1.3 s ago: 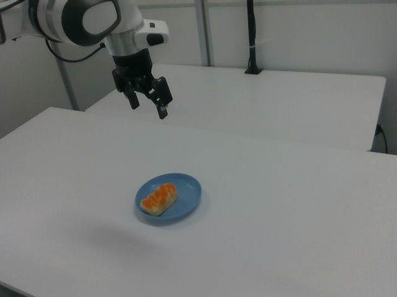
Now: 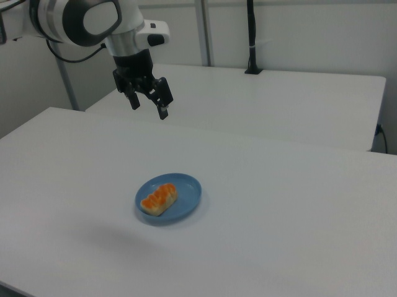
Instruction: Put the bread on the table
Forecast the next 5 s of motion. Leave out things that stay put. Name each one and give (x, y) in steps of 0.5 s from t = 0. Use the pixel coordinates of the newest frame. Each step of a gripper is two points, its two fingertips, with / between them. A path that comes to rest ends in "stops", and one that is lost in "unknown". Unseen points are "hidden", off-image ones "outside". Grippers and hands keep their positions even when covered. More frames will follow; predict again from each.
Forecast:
bread with orange top: (159, 199) (159, 199) (159, 199) (159, 199) (159, 199) (159, 199) (161, 199) (169, 206) (208, 240) (245, 273) (245, 271)
gripper: (164, 117)/(138, 109) (164, 119)/(138, 111) (166, 134)/(137, 128) (167, 157)/(140, 151) (169, 179)/(145, 171) (172, 192)/(151, 183) (173, 201)/(156, 194) (167, 196)/(164, 195) (200, 214)/(196, 213) (252, 266)/(248, 265) (277, 264)/(247, 259)

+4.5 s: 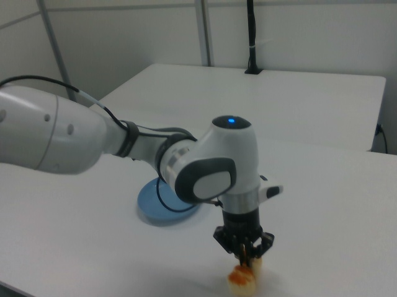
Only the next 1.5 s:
gripper: (251, 265)/(247, 265) (277, 265)/(248, 260) (249, 210)/(215, 196) (176, 138)/(155, 123)

